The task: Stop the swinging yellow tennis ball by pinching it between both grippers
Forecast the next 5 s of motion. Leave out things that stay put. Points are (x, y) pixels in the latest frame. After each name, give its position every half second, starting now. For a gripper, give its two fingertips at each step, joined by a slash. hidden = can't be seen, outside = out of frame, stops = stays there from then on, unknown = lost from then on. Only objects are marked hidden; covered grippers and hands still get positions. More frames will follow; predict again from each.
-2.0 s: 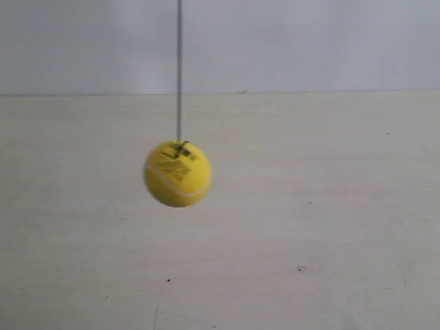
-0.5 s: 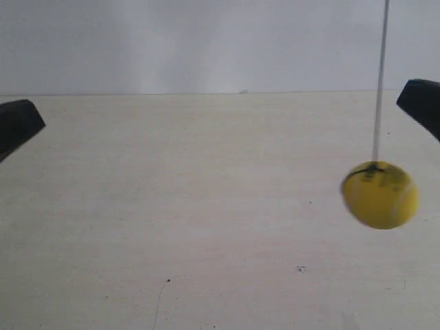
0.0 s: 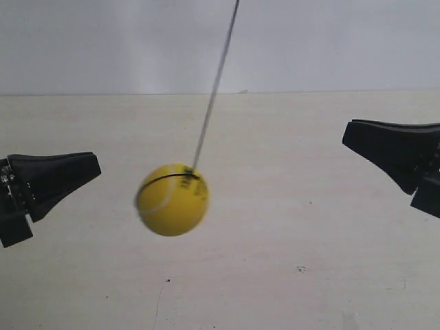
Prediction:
yellow tennis ball: (173, 200) (331, 232) (242, 196) (251, 182) (277, 213) (286, 224) (283, 209) (279, 207) (278, 214) (274, 211) (270, 208)
robot's left gripper: (95, 162)/(96, 163) (175, 197)/(176, 200) (180, 208)/(181, 211) (197, 202)/(198, 205) (208, 215)/(209, 218) (257, 231)/(258, 235) (251, 191)/(252, 194) (246, 199)/(248, 202) (244, 191)/(246, 193) (249, 210)/(251, 213) (242, 221)/(244, 224)
robot's right gripper: (348, 131)/(348, 131) (294, 160)/(294, 160) (295, 164)/(295, 164) (294, 166)/(294, 166) (291, 180)/(291, 180) (293, 183)/(293, 183) (299, 184)/(299, 184) (298, 175)/(298, 175) (285, 187)/(285, 187) (296, 196)/(296, 196) (300, 198)/(300, 198)

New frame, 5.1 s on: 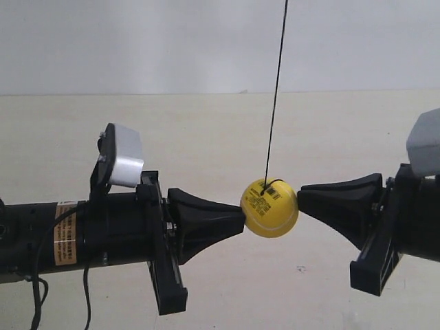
yellow tennis ball: (269, 208) (269, 204) (269, 201) (266, 203) (258, 210) (258, 215) (260, 214) (261, 213) (258, 217) (258, 218) (258, 222)
robot's left gripper: (241, 219)/(242, 223) (242, 206)/(243, 209) (242, 212)/(244, 215) (213, 206)/(215, 209) (198, 212)/(200, 215) (224, 205)/(225, 209) (230, 208)/(231, 211) (230, 211)/(232, 215) (230, 211)/(232, 215) (225, 218)/(227, 222) (188, 186)/(190, 188)
robot's right gripper: (299, 198)/(299, 198) (299, 200)/(299, 200) (301, 201)/(301, 201) (324, 193)/(324, 193) (316, 192)/(316, 192) (309, 199)/(309, 199) (293, 218)/(293, 218) (290, 220)/(290, 220) (290, 220)/(290, 220) (290, 220)/(290, 220) (331, 175)/(331, 175)

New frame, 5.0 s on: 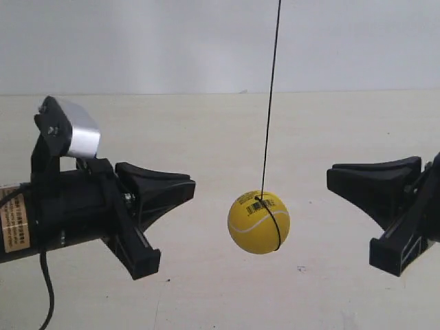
yellow tennis ball: (258, 222) (252, 217) (257, 230) (249, 237) (243, 233) (240, 222) (252, 247) (248, 241) (243, 234) (246, 245) (245, 244)
robot's left gripper: (188, 186)/(190, 188) (20, 72)/(23, 74) outside outside outside outside outside outside outside outside outside
robot's right gripper: (331, 175)/(331, 175) (425, 95)/(425, 95) outside outside stops

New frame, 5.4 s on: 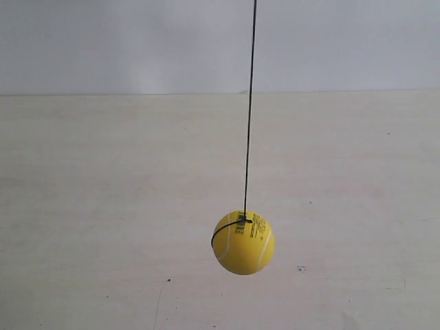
yellow tennis ball: (243, 243) (247, 236) (244, 231) (244, 237) (243, 236) (245, 236) (245, 234) (239, 234) (245, 238) (239, 238) (240, 237)

